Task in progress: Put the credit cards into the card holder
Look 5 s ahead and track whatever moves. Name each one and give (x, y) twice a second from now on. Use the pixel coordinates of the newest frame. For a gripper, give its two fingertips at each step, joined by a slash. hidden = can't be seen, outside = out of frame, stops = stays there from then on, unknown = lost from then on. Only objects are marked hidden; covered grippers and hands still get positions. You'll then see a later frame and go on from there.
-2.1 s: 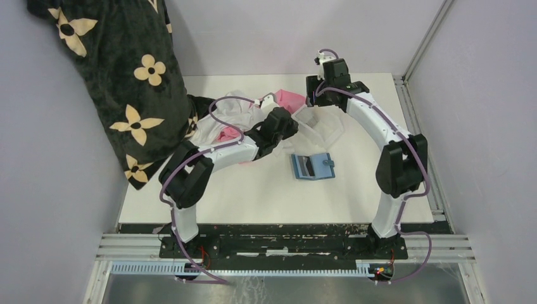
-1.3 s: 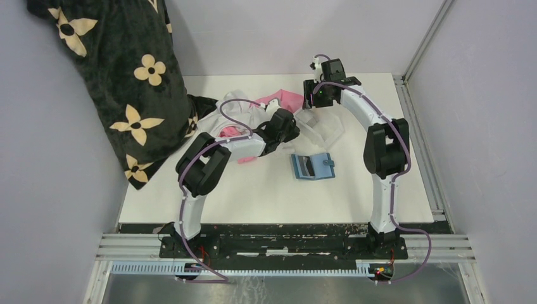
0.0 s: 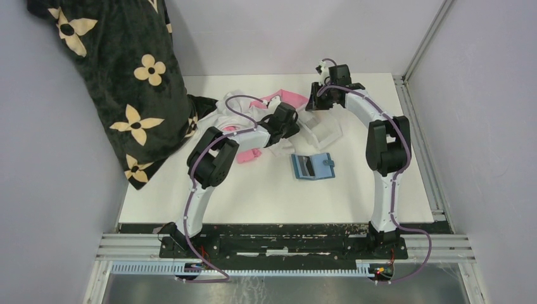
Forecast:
gold credit card: hidden (316, 119) (317, 119) (318, 117) (314, 119) (314, 120) (315, 121) (316, 119) (323, 113) (319, 144) (312, 167)
robot's left gripper: (294, 129)/(297, 128) (291, 126)/(294, 124) (290, 126)/(293, 124) (289, 123)/(292, 121) (289, 122)/(292, 121) (289, 123)/(292, 121) (289, 123)/(292, 121) (289, 124)/(292, 122) (280, 128)/(284, 126) (295, 142)/(299, 143) (304, 159)/(306, 161)
robot's right gripper: (306, 109)/(310, 109) (310, 112)/(311, 111) (317, 111)/(317, 111) (319, 108)/(319, 108) (312, 114)/(312, 114) (313, 114)/(313, 114) (314, 113)/(314, 113) (315, 111)/(315, 111) (326, 100)/(326, 100) (325, 143)/(325, 143) (316, 159)/(316, 159)

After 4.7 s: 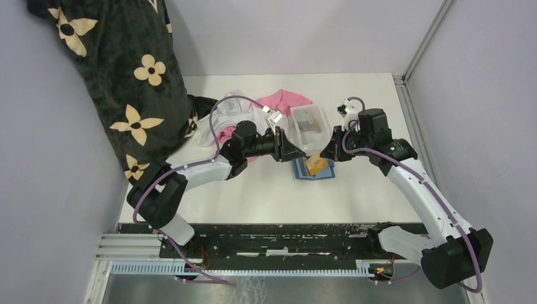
robot's left gripper: (302, 152)/(305, 154) (303, 161)/(306, 163) (305, 164)/(306, 165) (308, 167)/(308, 168) (305, 165)/(305, 165) (304, 166)/(304, 166) (306, 168)/(306, 168) (306, 158)/(306, 158) (307, 160)/(307, 160) stops
robot's right gripper: (321, 154)/(321, 154) (313, 159)/(313, 159) (311, 160)/(311, 160) (311, 154)/(311, 154) (310, 152)/(310, 152) (310, 150)/(314, 150) (324, 148)/(327, 149) (329, 157)/(329, 157) (331, 159)/(331, 159) stops

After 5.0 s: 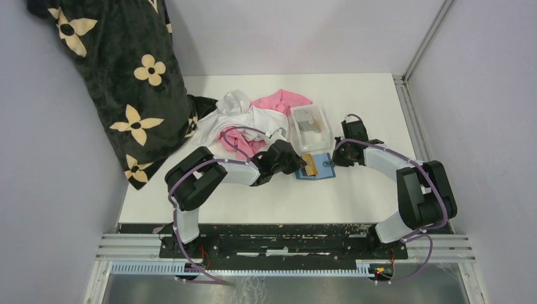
gold credit card: (310, 165) (312, 165) (312, 166) (313, 167) (315, 167) (320, 166) (322, 164) (320, 164) (318, 165) (315, 166) (313, 166)
robot's left gripper: (305, 163)/(305, 163) (308, 164)/(308, 164) (307, 165)/(307, 165) (308, 168)/(308, 168) (310, 167)/(310, 167) (315, 166)/(315, 166) (317, 165)/(319, 163) (314, 164)/(317, 162) (310, 164)/(315, 162) (305, 165)/(312, 163) (304, 165)/(312, 164)

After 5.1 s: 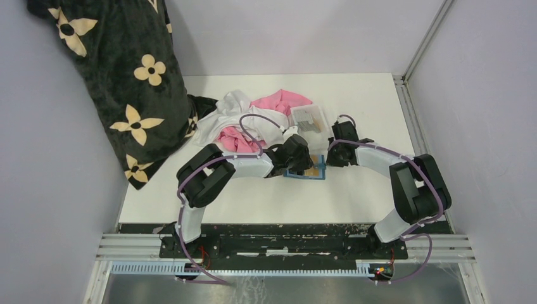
robot's left gripper: (304, 165)/(312, 164) (308, 165)/(316, 164) (304, 166)/(312, 165) (300, 160)/(308, 159) (288, 144)/(297, 143) (274, 129)/(282, 127) (278, 122)/(286, 120) (288, 120)/(295, 119) (292, 123)/(299, 121) stops
robot's right gripper: (326, 164)/(328, 164) (325, 163)/(327, 163) (324, 163)/(326, 163) (322, 163)/(326, 164) (322, 145)/(330, 145) (311, 108)/(325, 107) (303, 108)/(318, 106) (307, 112)/(319, 112) (304, 115)/(314, 117) (306, 115)/(311, 116) (307, 115)/(308, 116)

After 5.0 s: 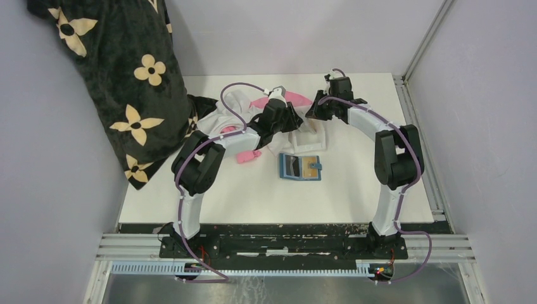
gold credit card with black stripe: (312, 125) (310, 125) (314, 136) (317, 155) (317, 171) (310, 181) (307, 184) (303, 179) (295, 167) (288, 159) (293, 158)
robot's left gripper: (296, 122)/(302, 121) (295, 124)/(300, 123) (290, 117)/(296, 116) (290, 135)/(296, 135) (298, 159)/(301, 162) (303, 174)/(305, 177) (304, 181)/(305, 182) (306, 179)/(306, 179) (291, 165)/(291, 165) (287, 156)/(287, 156) (292, 156)/(292, 156)
robot's right gripper: (307, 115)/(308, 116) (309, 118)/(309, 118) (316, 111)/(316, 111) (327, 134)/(327, 134) (323, 167)/(323, 167) (315, 174)/(315, 174) (310, 172)/(310, 172) (308, 167)/(314, 167) (316, 158)/(323, 158) (310, 162)/(310, 162) (303, 160)/(305, 160)

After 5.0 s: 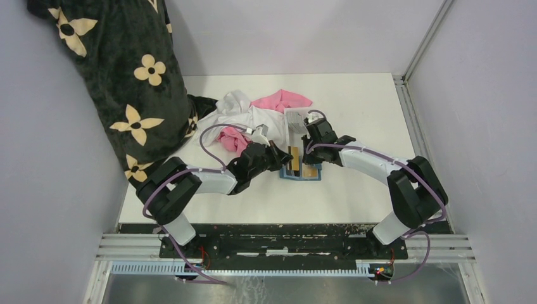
gold credit card with black stripe: (293, 159) (294, 154) (293, 153) (296, 153) (300, 155) (304, 157) (308, 158) (312, 160) (316, 162) (321, 163) (322, 162)
robot's right gripper: (304, 160)/(305, 160) (298, 158)/(305, 158) (299, 156)/(305, 157) (296, 154)/(298, 155) (298, 152)/(298, 152) (306, 154)/(306, 154) (309, 160)/(309, 160) (316, 161)/(316, 161) (321, 160)/(321, 160) stops

